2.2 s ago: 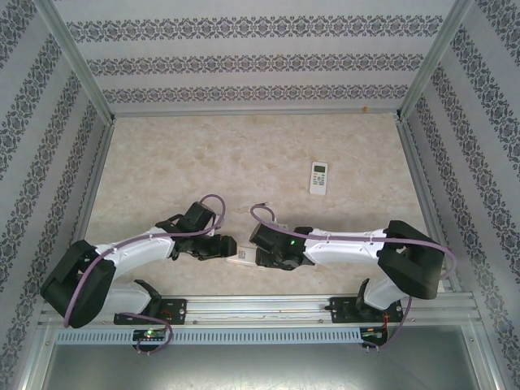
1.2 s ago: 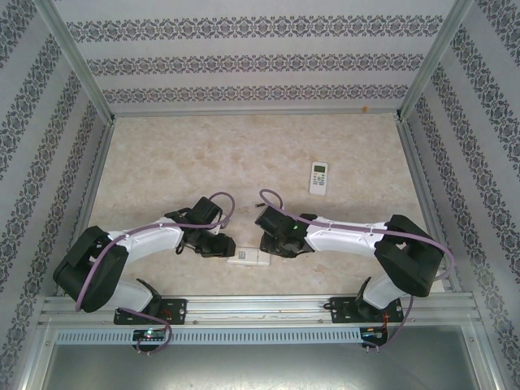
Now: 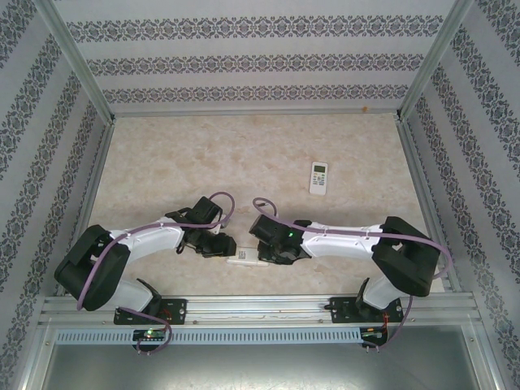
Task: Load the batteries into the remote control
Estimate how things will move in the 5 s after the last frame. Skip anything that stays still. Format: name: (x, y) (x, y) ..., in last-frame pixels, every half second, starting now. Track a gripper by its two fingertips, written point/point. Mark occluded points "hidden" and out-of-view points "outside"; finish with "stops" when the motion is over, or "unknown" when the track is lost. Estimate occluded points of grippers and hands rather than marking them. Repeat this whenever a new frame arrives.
white remote control: (248, 256) (247, 256) (247, 256) (245, 255) (225, 239) (204, 211) hidden (193, 177) stops
white remote control: (318, 178) (318, 178) (318, 178) (318, 178) (318, 178) (318, 178) (318, 178) (318, 178) (318, 178) (306, 177) (286, 176)
robot's left gripper: (225, 255)/(234, 255) (214, 236)/(236, 233) (201, 233)/(220, 225) (201, 235)/(220, 226) (218, 231)/(223, 223) (203, 211)/(206, 209) (184, 172)/(189, 173) (185, 169)/(189, 171) (199, 171)/(211, 173) (213, 157)/(236, 152) (210, 172)/(231, 165)
robot's right gripper: (263, 256)/(268, 257) (253, 241)/(268, 225) (256, 267)/(256, 244) (248, 263)/(249, 249) (227, 244)/(233, 234) (218, 234)/(235, 219) (256, 199)/(279, 201) (276, 202)/(299, 207) (302, 189)/(325, 200) (308, 174)/(335, 181) (312, 183)/(326, 186)

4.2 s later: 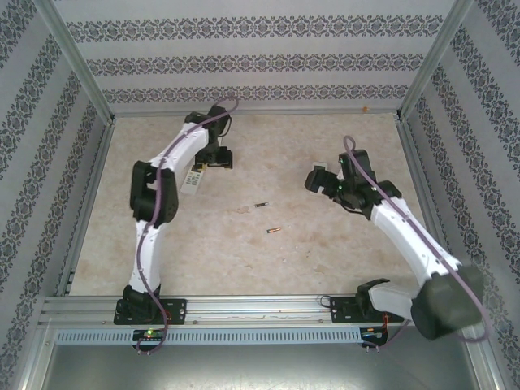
white remote control: (318, 178) (298, 177) (278, 176) (260, 177) (250, 189) (244, 193) (242, 178) (237, 167) (227, 167) (223, 164) (221, 165)
robot's left gripper: (205, 168)/(224, 168) (211, 168)/(233, 163) (219, 172)/(237, 161) (250, 172)/(258, 164) (240, 179)/(242, 175) (232, 183)/(234, 179) (216, 175)/(231, 155) (222, 158)/(228, 143) (227, 145)/(227, 142) (218, 142)/(219, 140) (211, 142)/(212, 139)
robot's right gripper: (311, 182)/(336, 194) (307, 176)/(333, 182) (307, 181)/(320, 183) (255, 192)/(267, 189) (251, 209)/(269, 190) (246, 205)/(251, 194) (250, 188)/(252, 185) (248, 173)/(249, 172) (237, 166)/(241, 169) (233, 172)/(240, 178) (227, 169)/(232, 173)

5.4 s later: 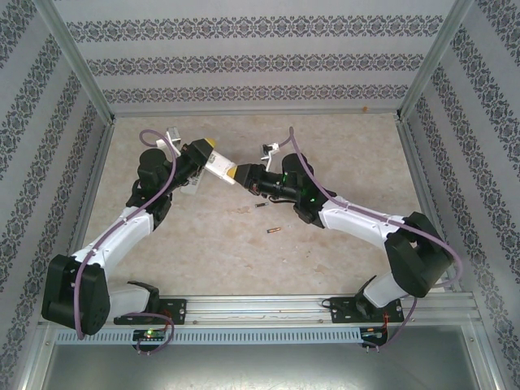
white remote control: (220, 166) (224, 169) (222, 167) (218, 174) (216, 179) (218, 181) (221, 187) (238, 222) (235, 249) stops
white battery cover: (232, 175) (240, 179) (277, 185) hidden (303, 196) hidden hidden (303, 196) stops
robot's left gripper: (213, 144)/(214, 142) (218, 147)/(219, 145) (214, 145)/(215, 142) (207, 154)/(209, 152) (209, 157)/(210, 155) (213, 160)/(215, 158) (210, 160)/(214, 156) (180, 172)/(204, 168) (181, 187)/(206, 181) (185, 194)/(209, 189) (188, 200)/(212, 196)
robot's right gripper: (231, 173)/(234, 176) (241, 179)/(242, 181) (276, 183)/(277, 184) (294, 190)/(297, 194) (290, 176)/(310, 180) (221, 196)/(239, 170) (214, 188)/(222, 176) (243, 237)/(244, 223) (239, 258)/(240, 240) (244, 219)/(255, 198) (260, 210)/(269, 194)

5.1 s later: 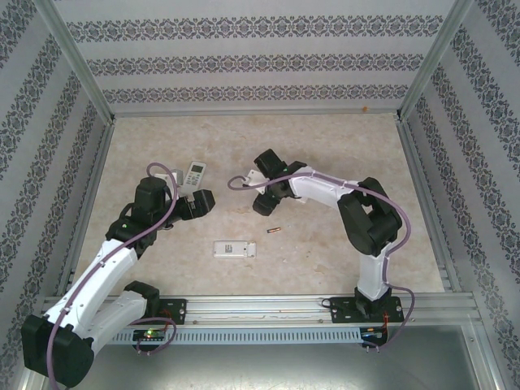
robot's left gripper: (189, 201)/(212, 197) (189, 202)/(212, 197) (189, 203)/(212, 198) (189, 204)/(212, 199) (189, 204)/(213, 200) (189, 205)/(213, 200) (190, 205)/(213, 201) (190, 206)/(213, 202) (192, 214)/(214, 209) (201, 246)/(217, 242) (206, 254)/(218, 252)
robot's right gripper: (260, 208)/(269, 192) (262, 211)/(267, 201) (262, 206)/(263, 206) (251, 230)/(251, 230) (250, 254)/(250, 254) (247, 252)/(248, 252) (247, 254)/(248, 254) (248, 257)/(250, 257) (247, 257)/(251, 258) (247, 256)/(252, 256) (247, 254)/(250, 254)

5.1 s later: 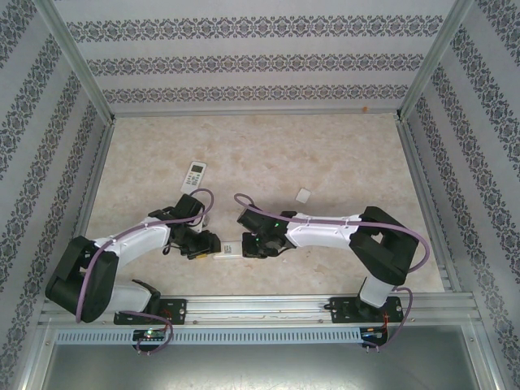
robot's left gripper: (207, 254)/(218, 251) (210, 255)/(220, 252) (211, 254)/(220, 252) (212, 254)/(221, 252) (212, 254)/(222, 251) (211, 252)/(228, 247) (202, 237)/(227, 233) stops
robot's right gripper: (247, 254)/(250, 254) (248, 253)/(249, 253) (249, 252)/(249, 252) (248, 251)/(249, 251) (246, 243)/(253, 241) (275, 210)/(286, 209) (278, 219)/(291, 218) (272, 221)/(283, 226) (274, 224)/(283, 229) (280, 228)/(283, 230) (281, 226)/(290, 232)

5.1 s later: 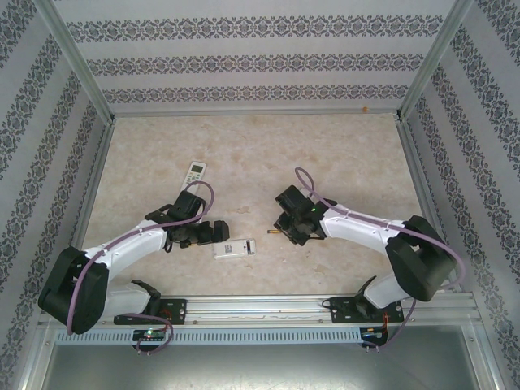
orange battery: (275, 232) (274, 231) (266, 230) (257, 228) (252, 236) (252, 244) (252, 246) stops
robot's left gripper: (200, 239)/(225, 235) (198, 239)/(223, 235) (198, 239)/(223, 235) (197, 239)/(223, 236) (193, 231)/(218, 226) (191, 233)/(217, 228) (191, 234)/(217, 229) (199, 241)/(219, 236) (209, 245)/(222, 241) stops
robot's right gripper: (280, 227)/(288, 234) (274, 226)/(280, 235) (277, 229)/(280, 234) (273, 216)/(275, 217) (252, 231)/(256, 231) (249, 236)/(253, 235) (250, 241)/(257, 241) (250, 241)/(257, 240) (252, 243)/(255, 243) (250, 246)/(254, 246) (249, 247)/(256, 247)

